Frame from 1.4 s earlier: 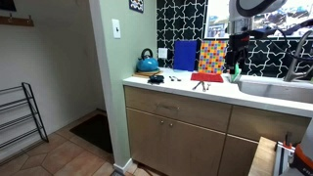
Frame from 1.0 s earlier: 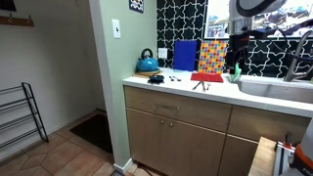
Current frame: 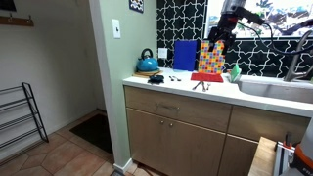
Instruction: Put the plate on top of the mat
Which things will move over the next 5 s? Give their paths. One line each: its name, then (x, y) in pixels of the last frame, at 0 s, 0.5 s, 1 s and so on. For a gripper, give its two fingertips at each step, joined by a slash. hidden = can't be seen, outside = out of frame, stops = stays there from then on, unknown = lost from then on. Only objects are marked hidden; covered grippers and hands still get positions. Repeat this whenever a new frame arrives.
gripper: (223, 56)/(211, 53) (202, 55)/(187, 50) (186, 60)/(173, 56) (180, 65)/(168, 61) (180, 64)/(168, 60) (176, 65)/(166, 61) (171, 71)/(163, 66) (169, 75)/(161, 70) (169, 76)/(161, 73) (169, 77)/(159, 74) (169, 78)/(159, 76)

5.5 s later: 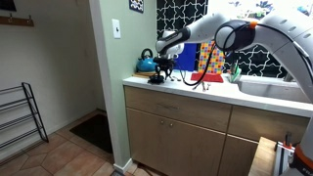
small black plate: (156, 78) (155, 78) (155, 77) (155, 74) (162, 70) (179, 69) (194, 66) (197, 66) (200, 68) (203, 69) (203, 69)
gripper: (166, 80)/(159, 78) (163, 79)/(162, 79) (162, 77)/(162, 76) (162, 74)/(162, 74) (168, 71)/(167, 71) (183, 71)/(182, 70) (197, 68)/(197, 67) (200, 67)/(200, 67) (202, 70)/(202, 69) (205, 71)/(205, 70) (205, 70)/(205, 70)

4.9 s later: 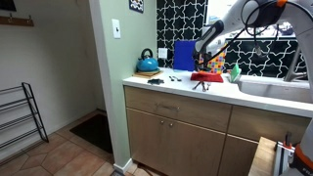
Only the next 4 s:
small black plate: (203, 69) (201, 70) (200, 71) (199, 74) stops
gripper: (205, 70)/(205, 70) (205, 71)/(205, 70) (203, 72)/(203, 72) (201, 74)/(201, 74) (201, 76)/(201, 74) (201, 73)/(199, 68) (203, 70)/(196, 65) (210, 68)/(199, 65) (217, 64)/(204, 64)

